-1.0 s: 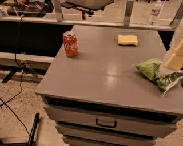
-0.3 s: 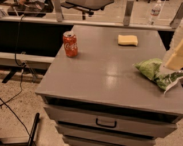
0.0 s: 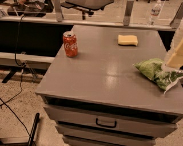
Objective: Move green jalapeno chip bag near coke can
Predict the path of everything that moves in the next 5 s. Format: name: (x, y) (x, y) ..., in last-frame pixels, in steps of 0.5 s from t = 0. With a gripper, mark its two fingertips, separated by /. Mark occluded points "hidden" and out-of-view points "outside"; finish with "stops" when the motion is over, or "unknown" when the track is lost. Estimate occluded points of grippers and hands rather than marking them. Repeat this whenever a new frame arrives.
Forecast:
robot gripper with yellow fingers: (165, 69)/(182, 3) (165, 69)/(170, 6) (165, 72)/(167, 16) (165, 77)/(167, 27) (166, 80)/(166, 34) (166, 83)/(166, 38) (166, 85)/(165, 43) (164, 86)/(163, 45) (163, 86)/(161, 46) (161, 85)/(159, 51) (157, 80)/(156, 57)

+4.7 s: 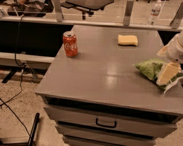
green jalapeno chip bag: (159, 73) (159, 71) (146, 64) (129, 53) (108, 50) (92, 51) (90, 52) (89, 54) (88, 56) (89, 57) (89, 57)
robot gripper with yellow fingers: (160, 84)/(157, 54) (156, 77)/(155, 59) (144, 67)/(143, 52) (128, 56)/(126, 41) (108, 52)/(106, 39) (93, 53)/(91, 40) (90, 54)/(88, 42) (90, 56)/(87, 44) (90, 58)/(87, 45) (90, 61)/(86, 46) (93, 67)/(85, 40)

